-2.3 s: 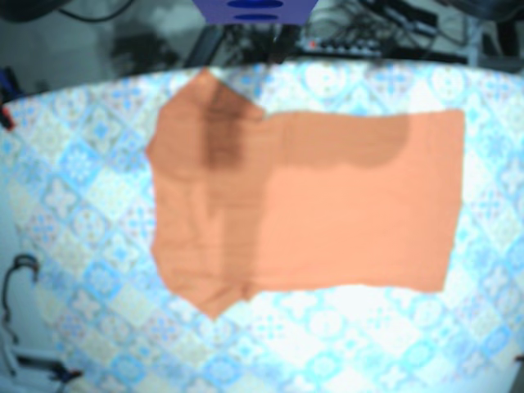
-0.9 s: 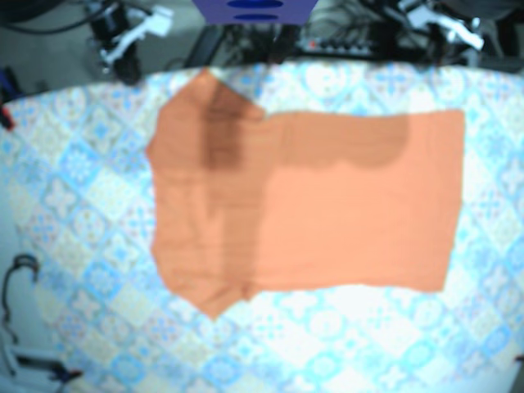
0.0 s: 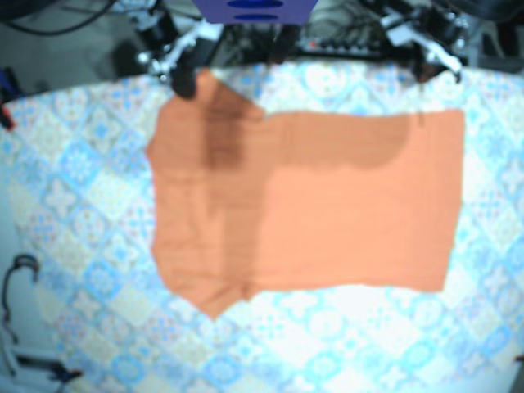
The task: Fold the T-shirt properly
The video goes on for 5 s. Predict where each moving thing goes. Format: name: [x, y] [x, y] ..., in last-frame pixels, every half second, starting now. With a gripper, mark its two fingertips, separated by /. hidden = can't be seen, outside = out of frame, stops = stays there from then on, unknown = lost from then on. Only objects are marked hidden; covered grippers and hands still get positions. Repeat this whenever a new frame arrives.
robot's left gripper: [431, 83]/[428, 76] [430, 82]/[428, 75] [430, 82]/[428, 75] [431, 82]/[428, 75] [431, 82]/[428, 75] [435, 83]/[432, 76] [434, 81]/[431, 74] [433, 80]/[430, 73] [434, 87]/[431, 80] [439, 92]/[435, 85] [456, 91]/[452, 84]
robot's right gripper: [183, 96]/[182, 102] [179, 92]/[178, 104] [166, 88]/[167, 101] [168, 94]/[169, 107] [183, 91]/[185, 103] [190, 95]/[192, 107] [191, 105]/[193, 117] [192, 112]/[193, 125] [192, 113]/[193, 115] [190, 115]/[190, 117] [192, 119]/[192, 121]

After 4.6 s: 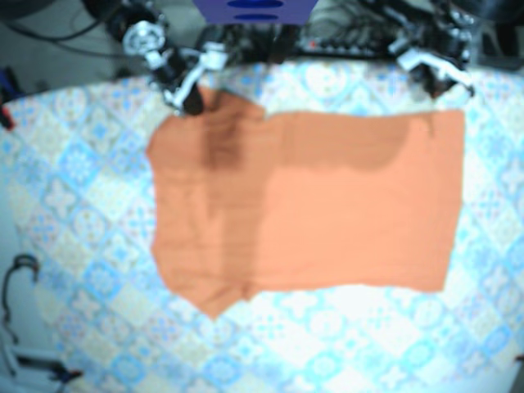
orange T-shirt: [299, 199] [299, 199] [299, 199] [299, 199] [299, 198] [299, 198] [299, 198] [299, 198] [299, 198] [298, 195] [294, 177]
robot's left gripper: [446, 95]/[442, 88] [463, 95]/[455, 81] [478, 106]/[466, 86] [482, 114]/[470, 94] [479, 117]/[467, 98] [477, 126]/[465, 106] [482, 132]/[469, 113] [473, 121]/[468, 113] [465, 117]/[465, 115] [454, 105]/[453, 103] [456, 85]/[456, 84]
robot's right gripper: [192, 119]/[192, 120] [192, 119]/[192, 121] [191, 118]/[191, 120] [192, 113]/[192, 115] [193, 109]/[193, 111] [193, 110]/[193, 112] [193, 110]/[193, 112] [193, 110]/[193, 112] [193, 110]/[193, 112] [196, 107]/[196, 109] [181, 88]/[181, 89]

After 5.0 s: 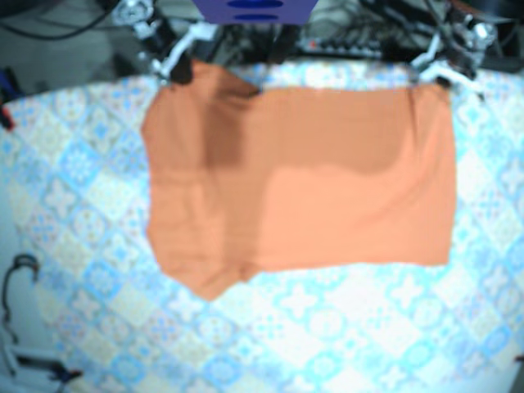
orange T-shirt: [294, 177] [292, 165] [291, 158] [290, 151] [288, 144] [290, 152] [291, 162] [291, 170] stops
robot's left gripper: [456, 85]/[456, 84] [457, 73]/[456, 72] [457, 62]/[457, 61] [451, 54]/[450, 52] [451, 52]/[451, 51] [452, 66]/[451, 65] [466, 93]/[465, 92] [472, 112]/[471, 111] [475, 102]/[474, 101] [477, 114]/[476, 112] [478, 128]/[477, 127]
robot's right gripper: [181, 88]/[181, 89] [180, 73]/[180, 74] [173, 65]/[173, 66] [174, 53]/[174, 54] [174, 50]/[174, 51] [170, 83]/[170, 85] [169, 122]/[169, 123] [164, 137]/[163, 139] [170, 130]/[170, 132] stops

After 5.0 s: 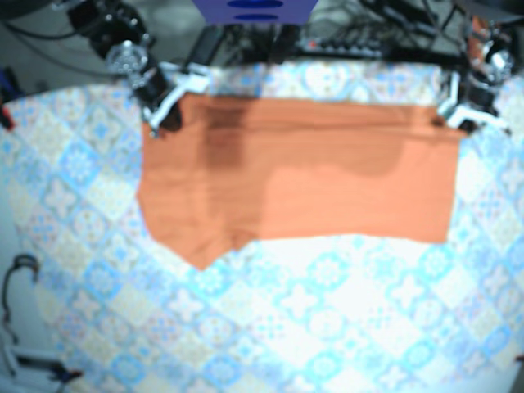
robot's left gripper: [478, 128]/[477, 127] [470, 130]/[469, 129] [471, 131]/[470, 130] [472, 133]/[469, 129] [475, 136]/[466, 126] [475, 136]/[466, 126] [475, 135]/[466, 125] [472, 121]/[464, 111] [479, 114]/[470, 104] [473, 109]/[465, 99] [474, 110]/[466, 100]
robot's right gripper: [170, 134]/[170, 136] [170, 134]/[170, 135] [170, 134]/[170, 135] [170, 134]/[170, 136] [170, 131]/[169, 139] [169, 131]/[169, 139] [167, 134]/[166, 141] [142, 136]/[141, 144] [137, 101]/[135, 109] [142, 89]/[141, 97] [151, 82]/[151, 96]

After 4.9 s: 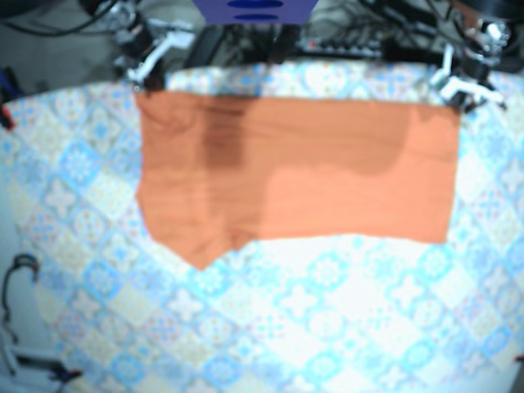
robot's left gripper: [474, 110]/[465, 100] [474, 109]/[466, 99] [474, 110]/[466, 99] [474, 109]/[466, 99] [474, 109]/[466, 99] [473, 96]/[465, 85] [472, 99]/[460, 82] [473, 105]/[460, 82] [467, 114]/[455, 90] [473, 119]/[460, 96] [478, 121]/[465, 98]
robot's right gripper: [152, 81]/[151, 95] [150, 94]/[150, 107] [148, 91]/[147, 105] [154, 93]/[153, 107] [154, 92]/[153, 100] stops

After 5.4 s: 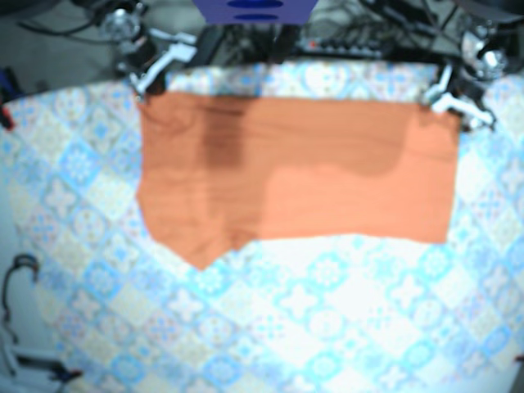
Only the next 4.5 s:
orange T-shirt: [292, 173] [292, 173] [292, 173] [293, 171] [295, 164] [296, 156] [295, 152] [295, 150] stops
robot's left gripper: [473, 128]/[460, 105] [468, 117]/[459, 100] [463, 105]/[462, 104] [463, 99]/[462, 98] [462, 90]/[462, 88] [458, 76]/[457, 74] [456, 69]/[455, 67] [455, 68]/[455, 66] [455, 63]/[454, 61] [455, 65]/[453, 58]
robot's right gripper: [153, 92]/[153, 97] [153, 92]/[153, 97] [155, 90]/[155, 95] [155, 91]/[155, 93] [156, 82]/[156, 84] [158, 77]/[158, 80] [152, 78]/[152, 80] stops

